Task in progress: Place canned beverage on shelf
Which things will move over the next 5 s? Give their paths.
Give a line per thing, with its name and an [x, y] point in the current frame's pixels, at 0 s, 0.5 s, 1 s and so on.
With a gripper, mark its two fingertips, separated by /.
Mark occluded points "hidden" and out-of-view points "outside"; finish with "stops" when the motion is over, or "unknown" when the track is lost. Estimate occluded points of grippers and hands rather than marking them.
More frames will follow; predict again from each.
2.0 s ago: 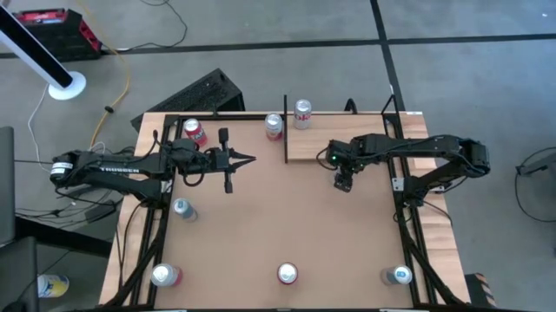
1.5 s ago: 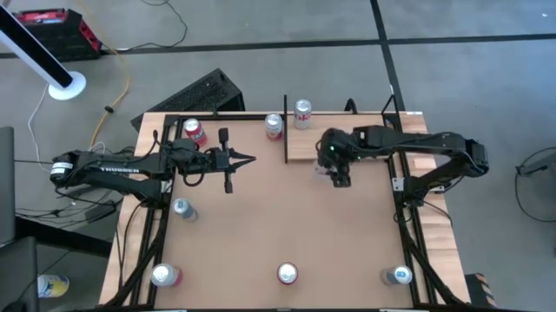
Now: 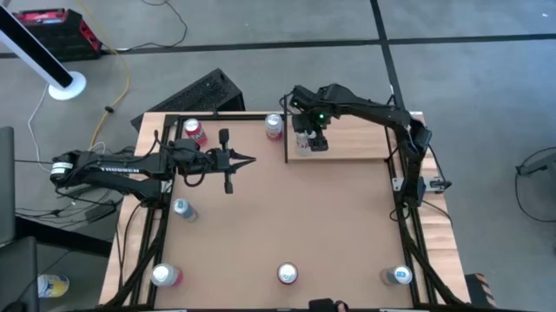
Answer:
robot's left gripper: [256, 158]/[256, 158] [256, 158]/[256, 158] [256, 157]/[256, 157] [256, 157]/[256, 157] [256, 157]/[256, 157] [256, 158]/[256, 158] [255, 158]/[255, 158] [244, 119]/[244, 119] [234, 113]/[234, 113] [232, 122]/[232, 122] [229, 129]/[229, 129]
robot's right gripper: [312, 145]/[309, 127] [328, 153]/[328, 136] [311, 176]/[309, 160] [308, 155]/[308, 154] [305, 147]/[305, 147] [315, 169]/[315, 169] [312, 186]/[312, 185] stops

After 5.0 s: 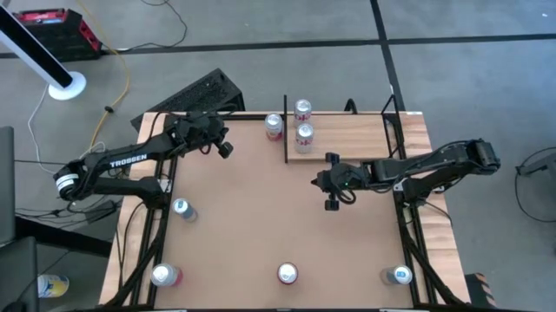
robot's left gripper: [229, 129]/[229, 129] [228, 129]/[228, 129] [230, 130]/[230, 130] [232, 122]/[232, 122] [196, 96]/[198, 98] [190, 103]/[201, 109] [191, 113]/[203, 121] [193, 114]/[204, 123] [194, 114]/[206, 122] [190, 111]/[205, 121] [189, 115]/[206, 126]

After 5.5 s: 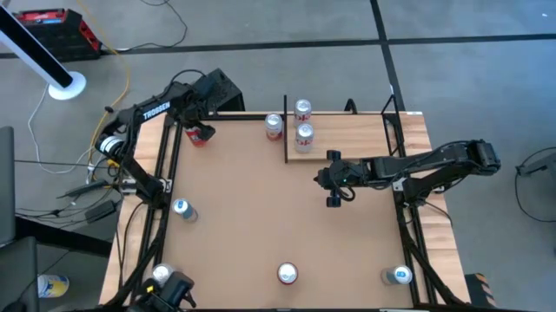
red soda can: [195, 133] [195, 133] [196, 133] [222, 158] [275, 174] [286, 163] [297, 151] [298, 152] [281, 173] [277, 178] [277, 179]
robot's left gripper: [188, 126]/[203, 138] [190, 127]/[205, 138] [191, 129]/[203, 137] [219, 151]/[228, 161] [269, 162]/[273, 176] [310, 144]/[312, 160] [312, 133]/[315, 148] [281, 142]/[283, 160] [275, 163]/[274, 181] stops
robot's right gripper: [314, 180]/[314, 179] [314, 180]/[314, 179] [314, 180]/[314, 179] [322, 184]/[322, 183] [333, 177]/[333, 177] [341, 172]/[342, 171] [340, 176]/[340, 175] [330, 167]/[330, 166] [308, 190]/[307, 188] [297, 189]/[297, 186] [296, 187]/[296, 182]

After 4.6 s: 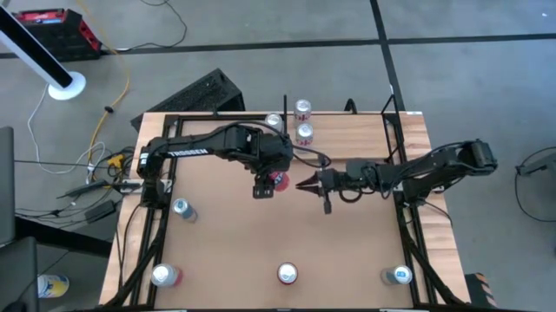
robot's right gripper: [296, 186]/[296, 184] [296, 188]/[296, 181] [287, 195]/[286, 177] [286, 195]/[285, 177] [286, 188]/[286, 171] [283, 186]/[285, 168] [283, 186]/[284, 167] [275, 193]/[275, 170] [272, 194]/[271, 172] [270, 188]/[271, 170] [270, 188]/[270, 170]

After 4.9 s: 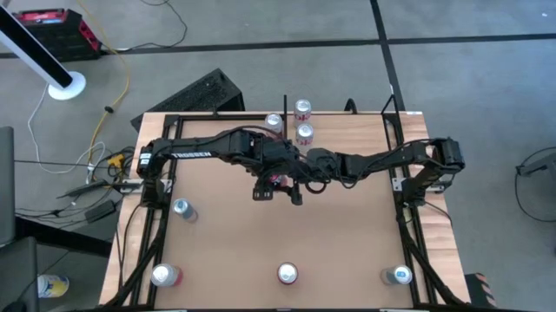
red soda can: [277, 179] [277, 179] [277, 179] [278, 179] [278, 179] [278, 179] [277, 179] [273, 180] [289, 185] [292, 189] [287, 190]
robot's left gripper: [273, 165]/[273, 184] [274, 166]/[273, 184] [274, 166]/[273, 184] [274, 166]/[273, 184] [274, 166]/[273, 184] [274, 165]/[274, 184] [274, 165]/[273, 184] [267, 165]/[268, 183] [287, 173]/[287, 190] [294, 178]/[294, 194] [293, 177]/[292, 195]
robot's right gripper: [270, 188]/[270, 169] [270, 188]/[270, 170] [270, 187]/[270, 169] [270, 187]/[270, 168] [271, 188]/[271, 168] [271, 189]/[271, 167] [273, 190]/[273, 169] [295, 192]/[295, 171] [334, 183]/[338, 164] [344, 176]/[351, 158] [343, 174]/[351, 156]

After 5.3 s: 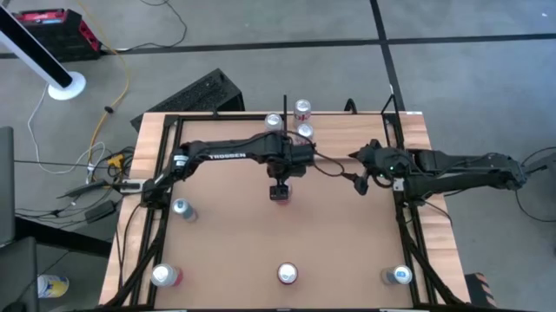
red soda can: [283, 192] [283, 192] [283, 192] [283, 192] [283, 192] [283, 192] [287, 189] [316, 175] [329, 155] [337, 134] [339, 130]
robot's left gripper: [282, 169]/[282, 188] [267, 168]/[267, 187] [244, 158]/[245, 178] [231, 154]/[231, 176] [207, 133]/[217, 151] [198, 128]/[212, 141] [196, 128]/[211, 140] stops
robot's right gripper: [340, 174]/[348, 156] [320, 188]/[324, 167] [316, 194]/[319, 172] [296, 194]/[299, 172] [284, 198]/[288, 177] [277, 197]/[282, 177] [279, 195]/[283, 178] [309, 183]/[311, 165] [332, 156]/[336, 138] [330, 135]/[336, 121] [331, 131]/[338, 118]

